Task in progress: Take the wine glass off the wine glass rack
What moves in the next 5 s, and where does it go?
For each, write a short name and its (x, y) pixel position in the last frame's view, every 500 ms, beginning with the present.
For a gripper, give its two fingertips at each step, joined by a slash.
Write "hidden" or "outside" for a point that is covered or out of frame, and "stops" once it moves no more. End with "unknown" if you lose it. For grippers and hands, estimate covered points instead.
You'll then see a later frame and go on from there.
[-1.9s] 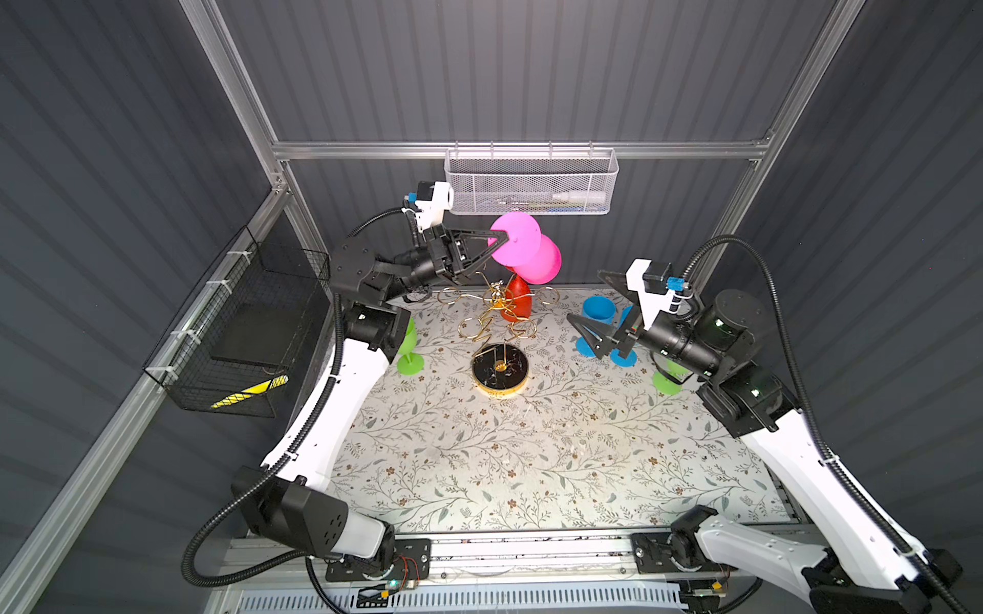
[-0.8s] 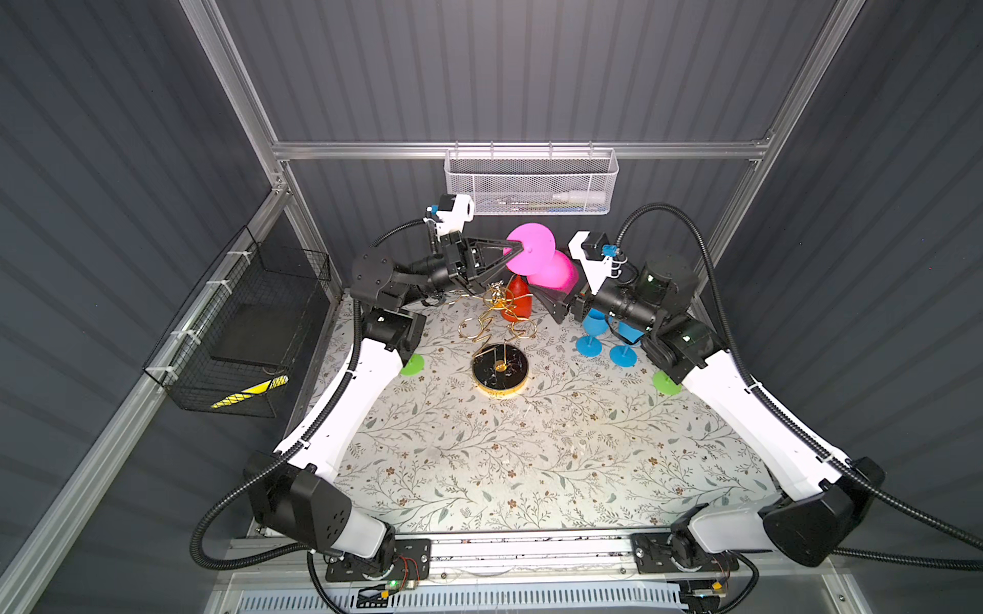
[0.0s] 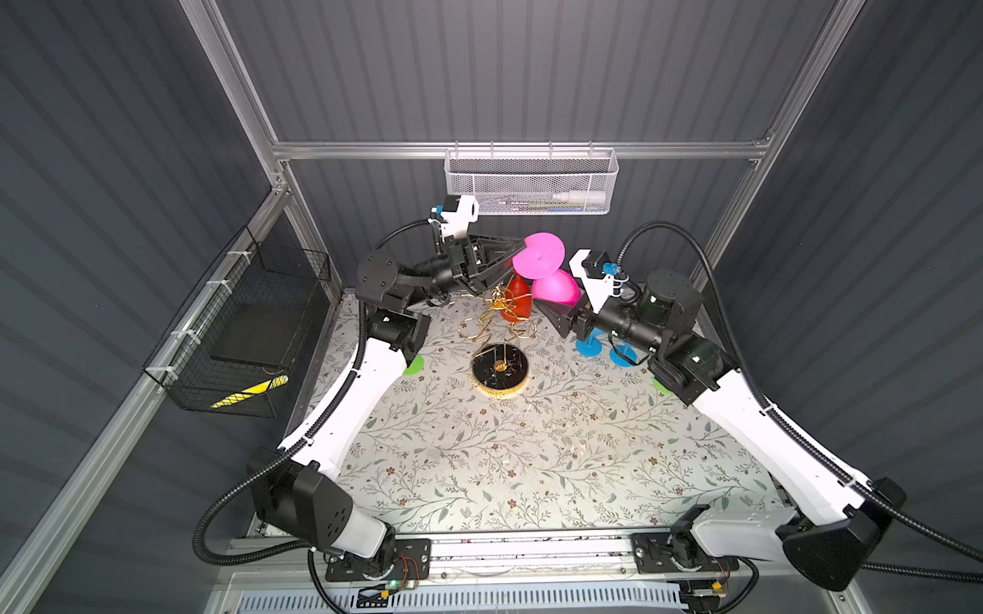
pink wine glass: (548, 272) (581, 305) (588, 320) (577, 324) (572, 328) (572, 325) (565, 301) (562, 289) (563, 291) (590, 297) (624, 303)
robot's left gripper: (525, 250)/(521, 243) (508, 251)/(516, 254) (521, 265)/(533, 289) (540, 273)/(550, 298) (542, 273)/(550, 291) (542, 284)/(542, 285) (509, 273)/(510, 274) (510, 274)/(511, 274) (513, 277)/(514, 277) (513, 279)/(514, 280) (474, 274)/(513, 290)
robot's right gripper: (536, 297)/(559, 268) (567, 326)/(592, 307) (575, 332)/(601, 316) (560, 337)/(584, 323) (551, 342)/(574, 328) (554, 339)/(579, 324) (614, 331)/(636, 315) (612, 321)/(624, 315) (598, 301)/(603, 300) (599, 298)/(600, 298) (643, 299)/(643, 299)

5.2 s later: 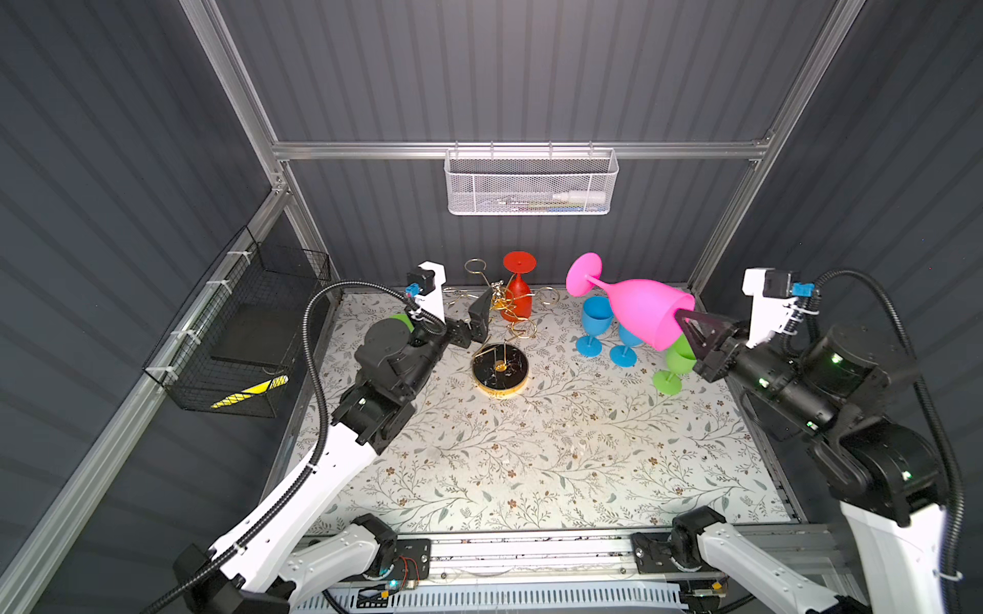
pink wine glass: (637, 305) (631, 352) (588, 352) (568, 344) stops
robot's left gripper: (444, 277)/(490, 290) (384, 305)/(437, 307) (363, 330)/(415, 327) (358, 339)/(410, 335) (355, 343)/(407, 339) (354, 343)/(406, 338) (353, 343)/(405, 338) (341, 351)/(394, 344) stops
robot's right gripper: (675, 312)/(675, 312) (659, 351)/(659, 351) (612, 344)/(612, 344) (588, 333)/(588, 333) (580, 334)/(580, 334) (575, 331)/(583, 330) (595, 288)/(604, 290) (561, 264)/(568, 269) (532, 256)/(538, 261) (529, 255)/(536, 261) (523, 258)/(529, 262)

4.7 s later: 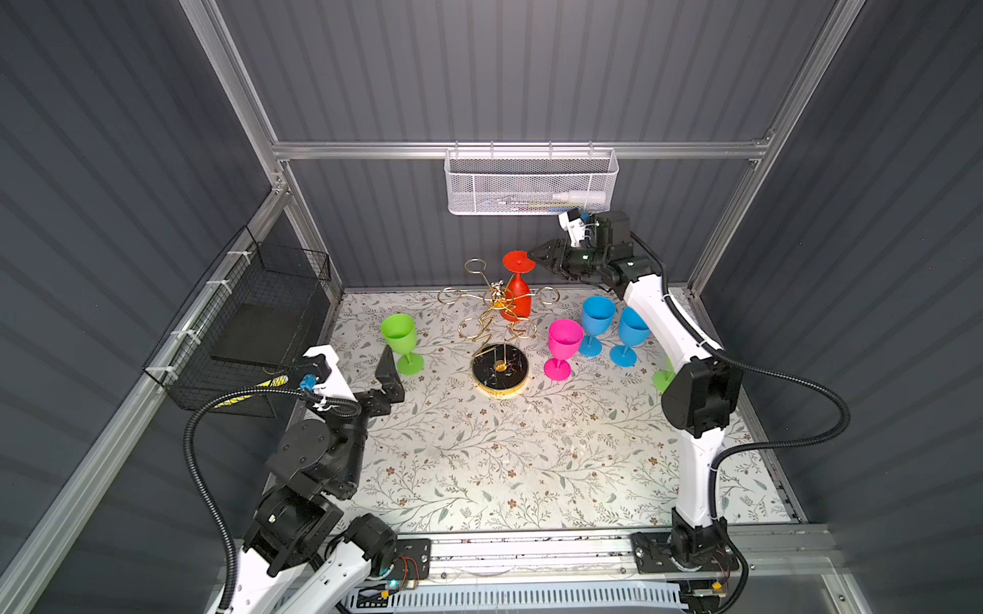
red wine glass: (518, 290) (519, 287) (524, 283) (529, 276) (531, 269) (529, 271) (528, 276) (527, 281) (539, 282) (561, 269) (577, 256)
robot's left gripper: (337, 355)/(391, 348) (338, 355)/(391, 347) (337, 354)/(391, 347) (337, 355)/(391, 348) (335, 354)/(389, 346) (340, 352)/(394, 346) (338, 350)/(393, 344) (338, 350)/(392, 343) (337, 349)/(392, 342) (373, 321)/(428, 332) (458, 308)/(492, 340)
robot's right gripper: (529, 253)/(536, 259) (522, 261)/(526, 264) (526, 259)/(529, 261) (530, 256)/(531, 257) (530, 253)/(530, 253) (528, 254)/(528, 254) (522, 263)/(522, 263) (526, 265)/(526, 266) (538, 268)/(538, 268) (566, 251)/(566, 251) (586, 240)/(586, 240)

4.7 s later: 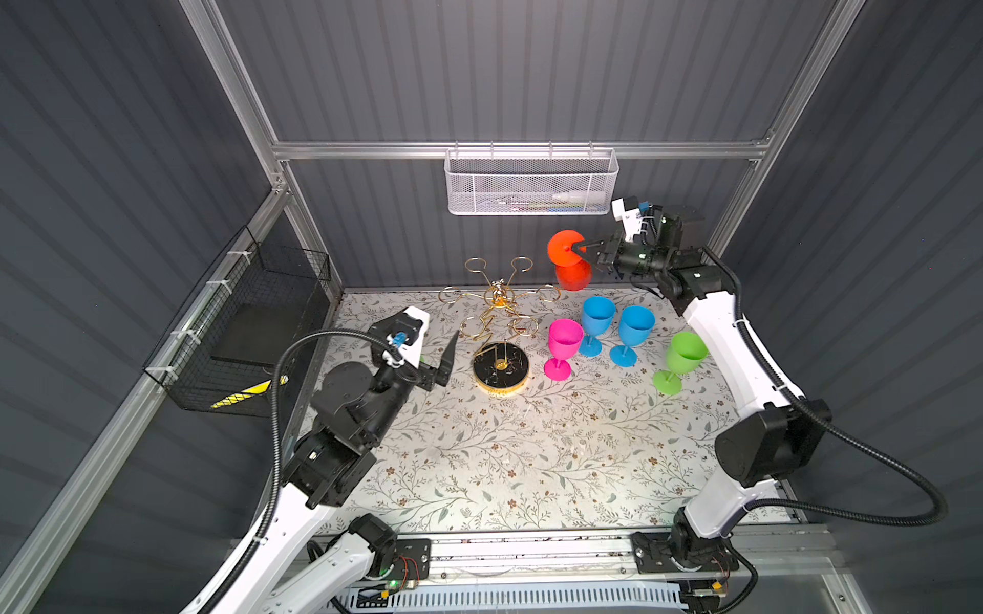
red wine glass: (570, 261) (582, 253) (564, 275) (542, 289) (539, 290) (539, 290) (536, 290) (530, 299) (515, 294) (505, 291) (508, 312)
robot's left gripper: (412, 310)/(459, 333) (475, 299)/(506, 335) (511, 285)/(534, 323) (517, 281)/(540, 321) (519, 281)/(542, 318) (520, 280)/(542, 316) (519, 277)/(543, 315) (521, 278)/(543, 314) (510, 287)/(532, 320) (491, 294)/(517, 320) (492, 332)/(516, 351)
robot's right gripper: (573, 247)/(574, 247) (592, 246)/(593, 246) (579, 269)/(579, 269) (563, 282)/(563, 282) (559, 286)/(559, 286) (559, 287)/(559, 288) (555, 287)/(555, 287) (551, 294)/(551, 294) (571, 280)/(567, 282) (604, 280)/(616, 272) (574, 288)/(591, 274)

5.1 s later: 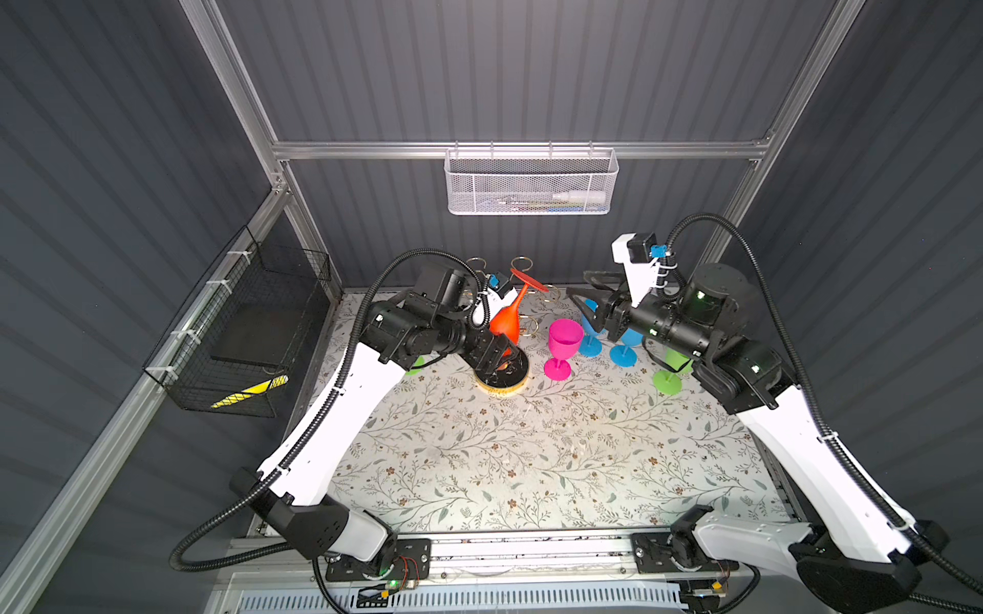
red wine glass: (508, 318) (508, 325) (508, 325) (508, 325) (505, 327) (508, 313) (521, 313) (516, 325) (515, 325) (486, 323) (366, 332)
robot's left gripper: (492, 334)/(515, 353) (491, 342)/(514, 361) (492, 342)/(515, 361) (493, 344)/(516, 363) (489, 340)/(514, 363) (464, 315)/(499, 352) (439, 304)/(480, 336) (465, 305)/(493, 327) (483, 315)/(485, 317) (454, 319)/(455, 320) (333, 344)/(334, 343)
robot's right gripper: (567, 289)/(583, 273) (537, 295)/(550, 278) (524, 291)/(534, 279) (525, 287)/(528, 283) (529, 287)/(530, 285) (550, 277)/(551, 277) (565, 283)/(565, 282) (560, 289)/(560, 289) (558, 292)/(559, 292) (552, 302)/(565, 288) (587, 321)/(617, 296)

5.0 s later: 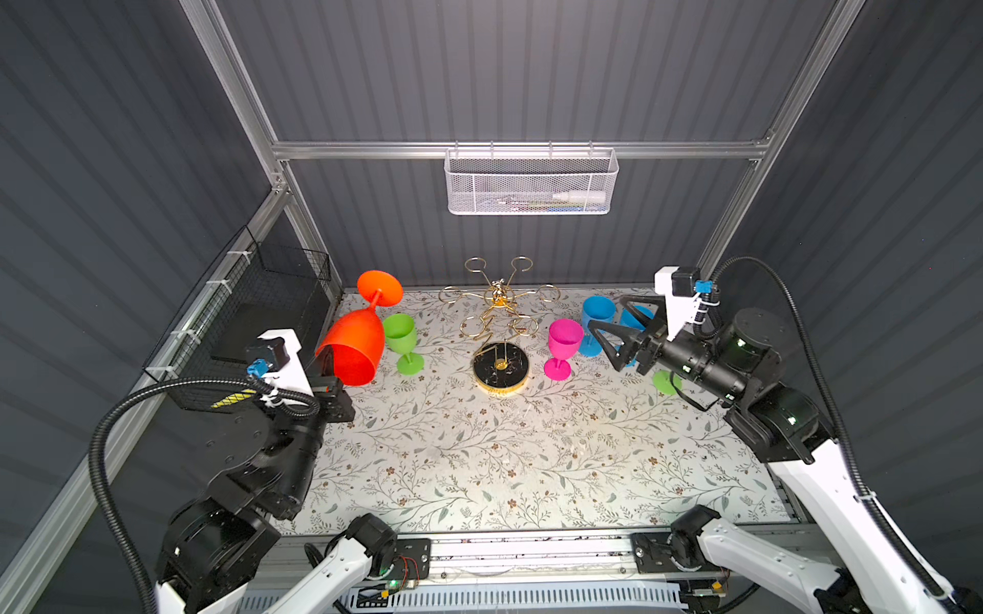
red wine glass: (358, 333) (401, 370) (425, 365) (435, 348) stops
robot's left gripper: (334, 346)/(335, 346) (379, 370)/(380, 370) (396, 369)/(397, 369) (416, 345)/(417, 345) (421, 341)/(422, 341) (424, 337)/(425, 337) (424, 338)/(427, 338) (418, 333)/(432, 334) (410, 311)/(429, 312) (380, 318)/(416, 321) (370, 356)/(413, 357)
robot's right gripper: (589, 323)/(619, 297) (584, 338)/(615, 320) (592, 358)/(622, 340) (591, 365)/(622, 348) (590, 365)/(621, 349) (589, 367)/(620, 352) (589, 368)/(620, 353) (590, 367)/(621, 352) (597, 365)/(631, 349) (610, 363)/(649, 351) (640, 364)/(681, 368)

